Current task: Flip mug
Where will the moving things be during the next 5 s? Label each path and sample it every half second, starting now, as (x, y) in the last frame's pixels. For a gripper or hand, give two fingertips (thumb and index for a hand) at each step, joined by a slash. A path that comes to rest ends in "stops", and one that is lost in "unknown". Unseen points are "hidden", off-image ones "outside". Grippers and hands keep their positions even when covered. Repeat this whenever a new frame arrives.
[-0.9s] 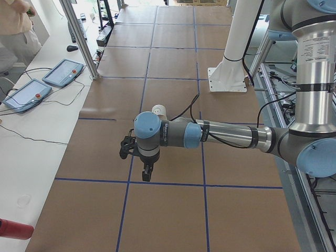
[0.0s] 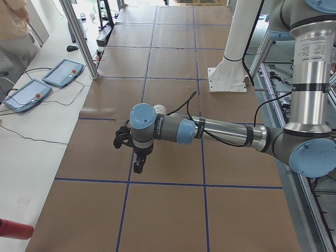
white mug with black handle: (159, 112) (159, 112) (159, 112) (159, 112) (159, 112) (159, 112) (156, 101) (152, 90) (153, 78) (162, 75) (165, 75)
black robot gripper: (137, 173)/(140, 168) (147, 157)/(149, 151) (156, 141)/(158, 133) (160, 131)/(162, 122) (159, 125)/(162, 114) (159, 119)/(161, 107) (155, 106)/(157, 97) (152, 92)/(153, 87) (152, 76)/(153, 73) (160, 72)/(162, 69) (164, 72)/(165, 69)
human hand on the left: outside outside (38, 18)/(37, 20) (42, 17)/(42, 19) (49, 15)/(49, 18) (56, 13)/(56, 16) (56, 11)/(56, 14) (55, 9)/(55, 12) (52, 8)/(52, 11) (51, 7)/(50, 10) (49, 7)/(48, 10)

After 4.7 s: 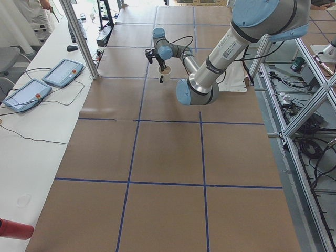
black robot gripper: (163, 71)/(164, 68) (165, 72)/(166, 69) (164, 76)/(164, 72) (144, 99)/(145, 95) (135, 134)/(132, 130) (138, 156)/(136, 152) (141, 178)/(139, 175) (141, 183)/(140, 178) stops
human hand on the left: (50, 7)/(50, 10) (48, 7)/(48, 10) (46, 8)/(45, 11) (43, 14)/(42, 17) (33, 18)/(32, 20) (24, 19)/(23, 22) (14, 20)/(13, 23) (31, 17)/(30, 20) (37, 16)/(36, 18) (31, 16)/(29, 19) (24, 17)/(23, 20)
human hand on the right: outside outside outside (41, 3)/(42, 5) (38, 6)/(39, 8) (38, 9)/(41, 12) (39, 13)/(42, 15) (42, 5)/(44, 7) (43, 2)/(45, 3) (43, 4)/(45, 5) (43, 6)/(46, 8)

